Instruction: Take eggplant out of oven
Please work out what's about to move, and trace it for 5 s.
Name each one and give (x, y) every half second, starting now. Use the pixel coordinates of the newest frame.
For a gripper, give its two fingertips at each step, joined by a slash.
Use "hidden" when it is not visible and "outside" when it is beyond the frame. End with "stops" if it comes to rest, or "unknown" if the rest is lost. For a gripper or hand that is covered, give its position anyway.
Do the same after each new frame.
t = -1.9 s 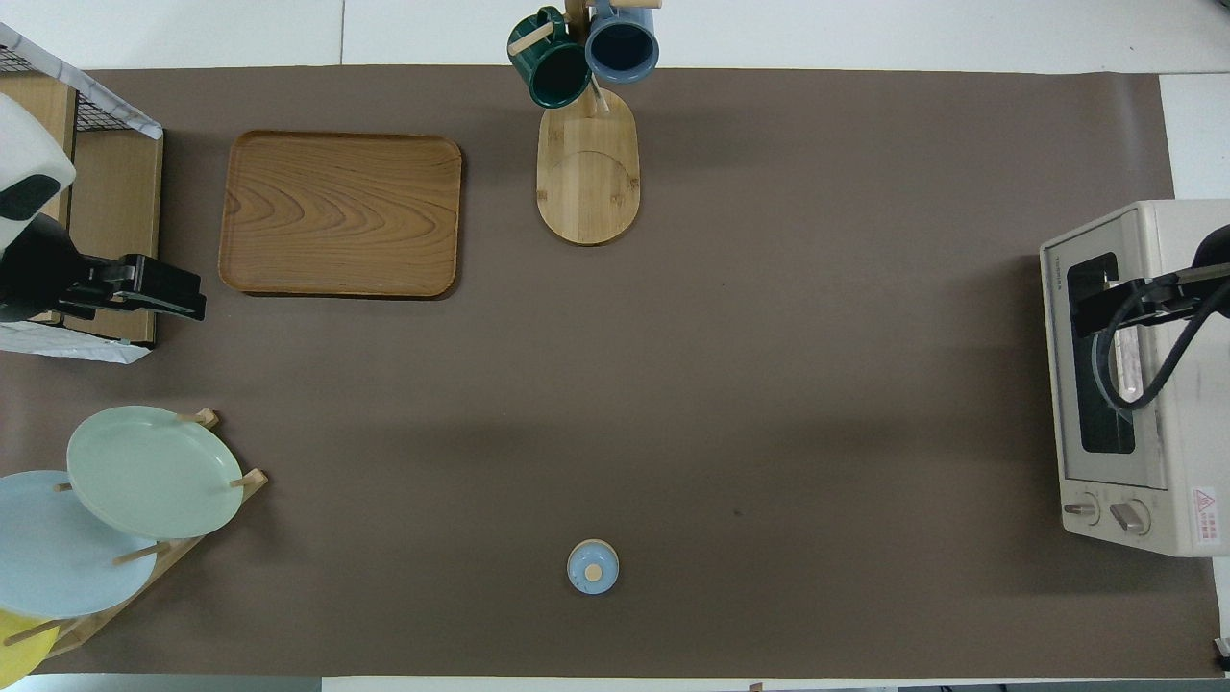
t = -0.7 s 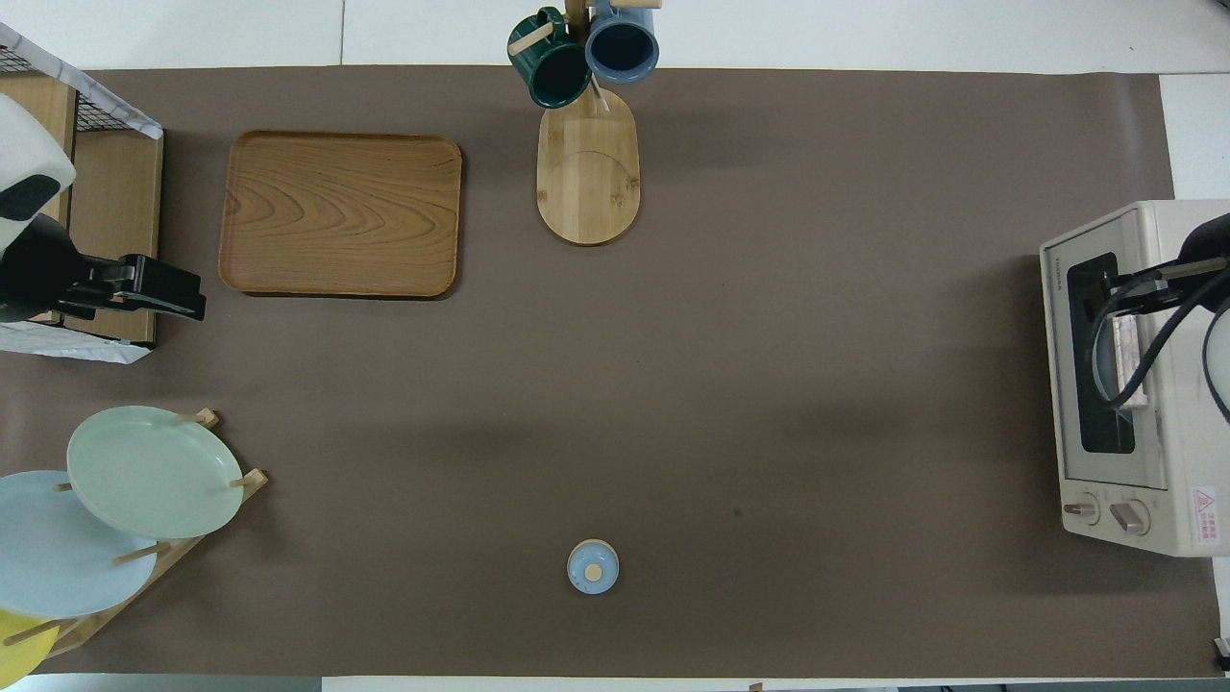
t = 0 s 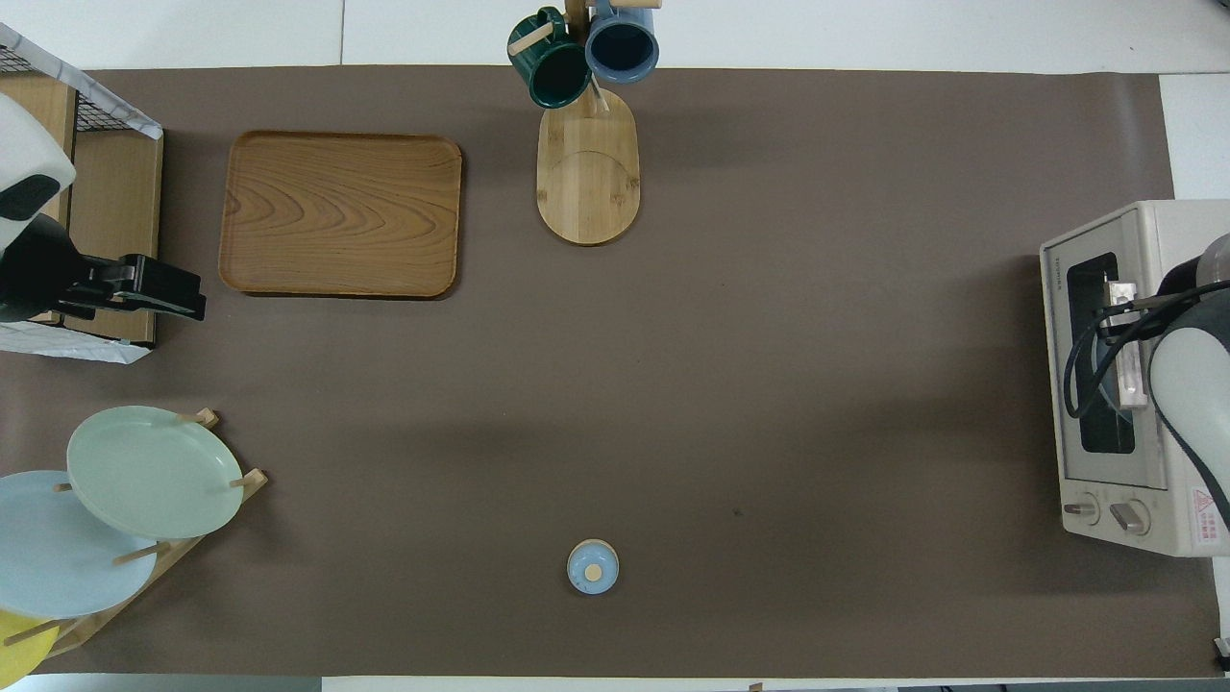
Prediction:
toaster oven door: (1103, 352) (1103, 352) (1096, 352) (1071, 353) (1036, 356) (1004, 360) stops
robot's right gripper: (1113, 334)/(1113, 334) (1126, 343)/(1125, 343) (1119, 346)/(1118, 346) (1072, 343)/(1072, 343) (975, 332)/(974, 332) (921, 337)/(920, 337) (893, 331)/(892, 331) (977, 327)/(932, 332) (1022, 361)/(982, 361) (1013, 374)/(991, 374) (1006, 371)/(1003, 371)

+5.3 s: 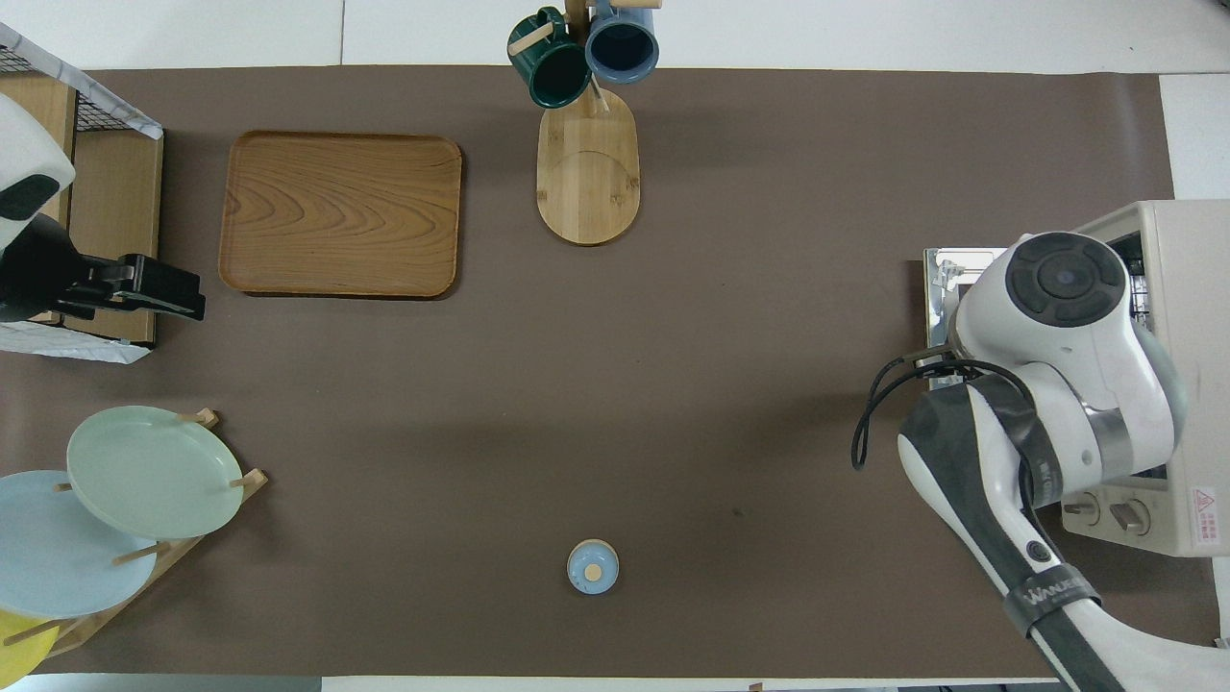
light blue plate: hidden (840, 315) (757, 332) (650, 355) (623, 369) stops
dark purple eggplant: hidden (849, 315) (768, 333) (664, 357) (635, 369) (627, 369) (632, 377) (632, 377) (632, 377) hidden hidden
robot's left gripper: (191, 304)/(88, 305) (191, 304)/(88, 305) (190, 304)/(87, 305) (171, 302)/(68, 306) (171, 300)/(67, 304) (170, 292)/(66, 296) (190, 284)/(88, 286) (439, 310)/(359, 297) (624, 353)/(555, 338) (656, 373)/(591, 356) (661, 384)/(597, 366)
robot's right gripper: (963, 365)/(961, 365) (820, 351)/(818, 352) (651, 350)/(649, 350) (580, 371)/(578, 371) (556, 383)/(554, 383) (570, 380)/(540, 380) (702, 328)/(670, 330) (828, 352)/(809, 353) (894, 371)/(877, 372) (906, 374)/(895, 375) (923, 370)/(911, 372)

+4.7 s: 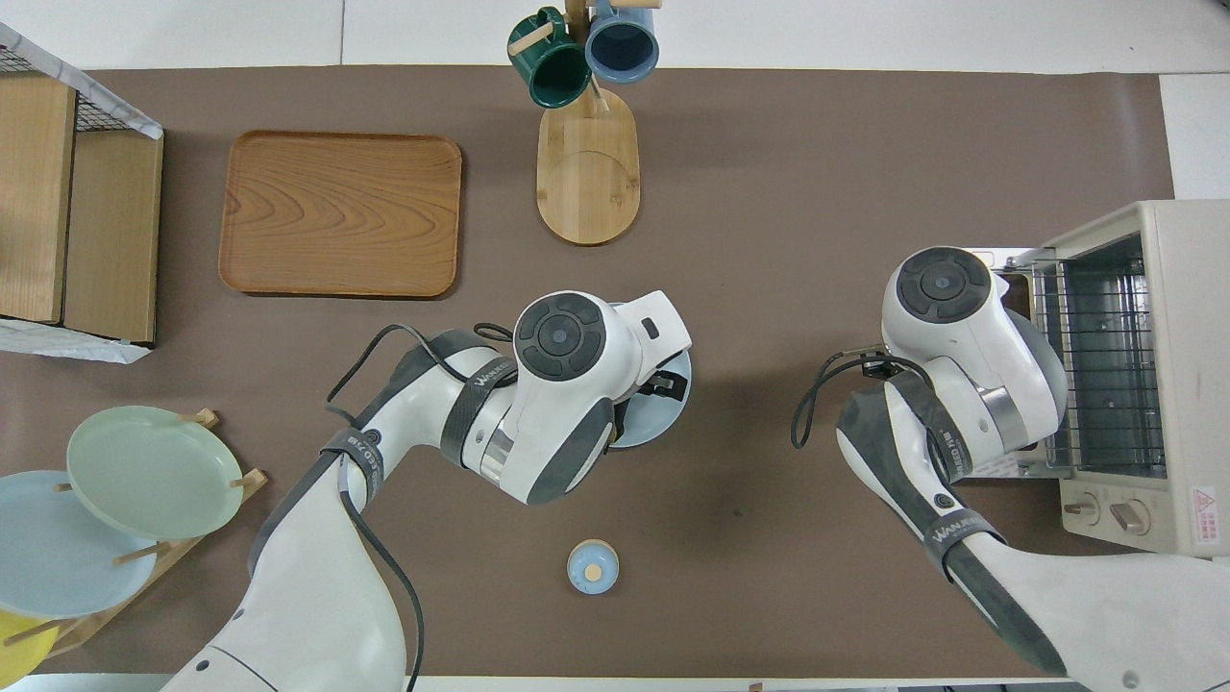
toaster oven door: (996, 361) (996, 361) (997, 361) (1026, 357) (1084, 352) (1095, 352) stops
dark purple eggplant: hidden hidden (625, 373) (522, 316) (392, 244) (372, 233) (355, 224) (347, 218) stops
robot's left gripper: (659, 379)/(594, 362) (656, 382)/(602, 367) (630, 371)/(606, 365) (534, 310)/(508, 309) (405, 247)/(379, 248) (368, 229)/(344, 231) (358, 222)/(334, 224) (349, 220)/(326, 221) (348, 216)/(325, 216) (346, 210)/(293, 211) (283, 198)/(209, 203)
robot's right gripper: (920, 371)/(908, 373) (923, 370)/(912, 372) (929, 370)/(919, 372) (982, 362)/(975, 364) (1104, 353)/(1090, 358) (1144, 356)/(1124, 361) (1099, 327)/(1070, 335) (1088, 325)/(1055, 333) (1067, 324)/(981, 344) (1082, 321)/(983, 342) (1120, 321)/(1020, 336)

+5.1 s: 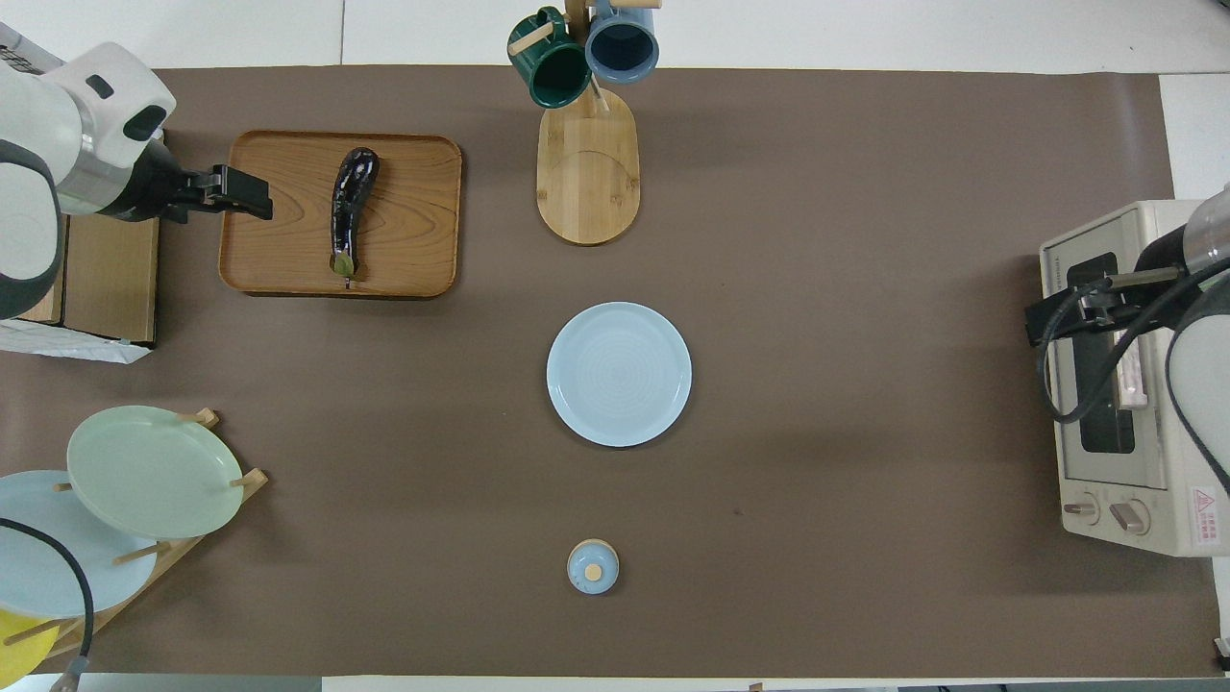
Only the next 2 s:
robot's left gripper: (261, 205)/(182, 210) (192, 281)/(92, 282) (184, 333)/(77, 337) (189, 326)/(83, 331) (197, 326)/(93, 331)
robot's right gripper: (1137, 321)/(1036, 334) (1150, 322)/(1048, 333) (1159, 323)/(1057, 333) (1173, 325)/(1070, 332) (1169, 324)/(1067, 332)

